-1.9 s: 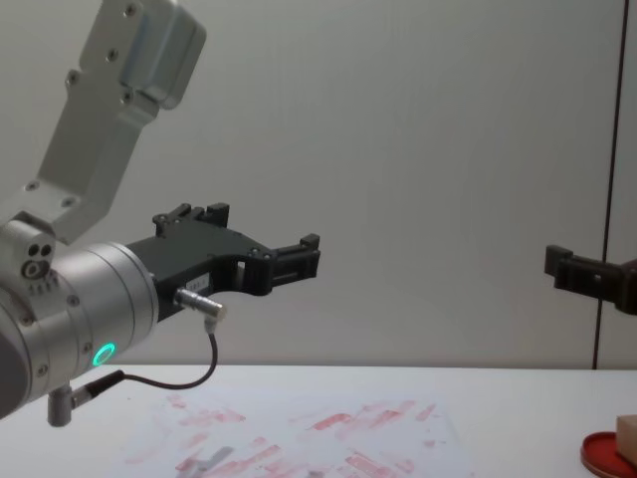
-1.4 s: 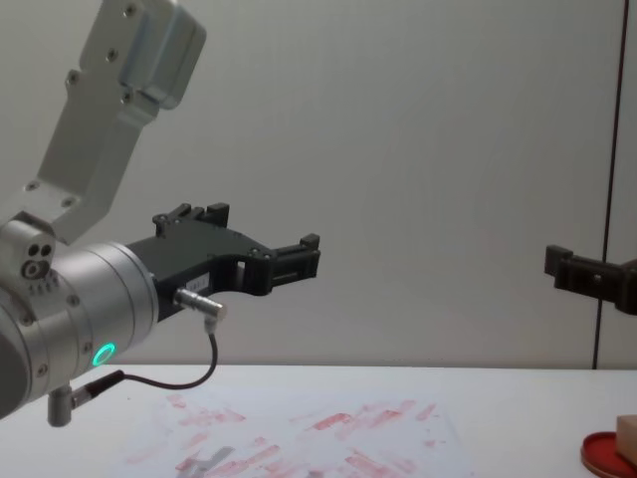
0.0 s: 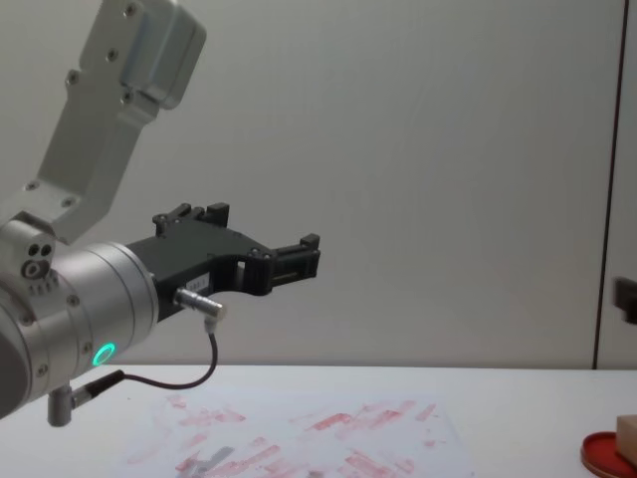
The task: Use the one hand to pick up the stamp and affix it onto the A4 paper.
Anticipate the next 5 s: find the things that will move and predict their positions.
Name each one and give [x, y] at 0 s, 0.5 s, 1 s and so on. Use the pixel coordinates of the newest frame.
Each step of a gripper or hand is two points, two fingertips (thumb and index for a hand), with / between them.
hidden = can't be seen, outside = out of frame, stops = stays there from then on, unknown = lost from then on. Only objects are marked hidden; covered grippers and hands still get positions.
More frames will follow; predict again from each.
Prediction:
right gripper: [619, 291]/[635, 268] outside outside [617, 453]/[635, 426] [593, 462]/[635, 435] [575, 462]/[635, 435] [577, 466]/[635, 438] [575, 464]/[635, 436] [574, 460]/[635, 433] [579, 458]/[635, 431] [583, 452]/[635, 425]

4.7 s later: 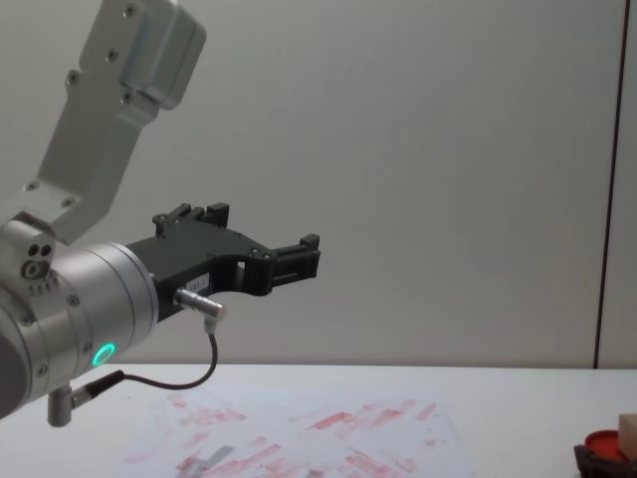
wooden block stamp: [630, 439] [630, 439] [625, 429] [619, 419] [614, 409] [535, 381] [459, 372] [409, 434] [401, 443] [398, 402] [442, 327]
right gripper: [580, 455]/[635, 428] [584, 450]/[635, 423] [589, 435]/[634, 414] [594, 420]/[630, 405] [598, 404]/[627, 396] [519, 377]/[549, 369] [444, 369]/[477, 361] [396, 432]/[436, 422] [388, 443]/[425, 431] [385, 405]/[416, 395] [430, 327]/[457, 321]

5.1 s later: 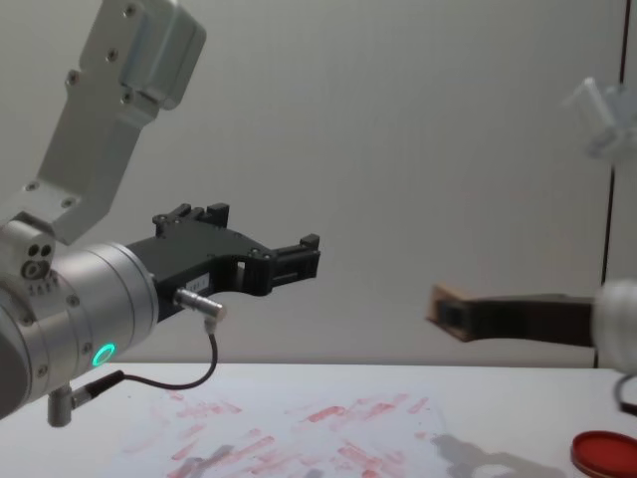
wooden block stamp: [453, 310] [571, 353] [613, 377] [619, 402] [620, 438] stops
right gripper: [441, 310]/[468, 304] [558, 354]/[588, 348] [601, 378]/[630, 369] [608, 400]/[635, 390] [605, 423]/[635, 410] [589, 432]/[635, 410] [572, 394]/[635, 369] [558, 314]/[635, 291] [552, 262]/[635, 239] stops

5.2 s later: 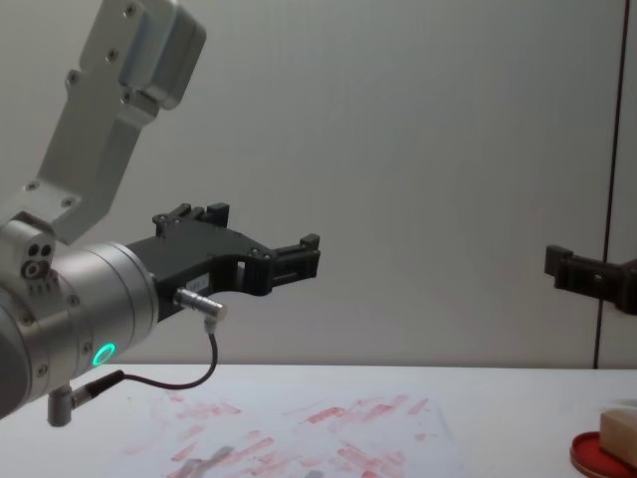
wooden block stamp: [620, 438] [620, 438] hidden hidden hidden [622, 445] [620, 449] [616, 441] [619, 449] [621, 458] [622, 456]
round red ink pad: [608, 456] [608, 456] hidden hidden [608, 456] [610, 463] [610, 467] [607, 467] [608, 469] stops
white paper with red marks: [288, 434] [289, 441] [321, 456] [354, 461] [371, 457] stops
human hand: outside [491, 408]/[446, 409] [535, 461]/[475, 466] [581, 474]/[512, 476] [591, 426]/[533, 409] [627, 418]/[578, 416] [635, 434]/[599, 428] [635, 429]/[600, 421] [635, 438]/[604, 429] outside outside

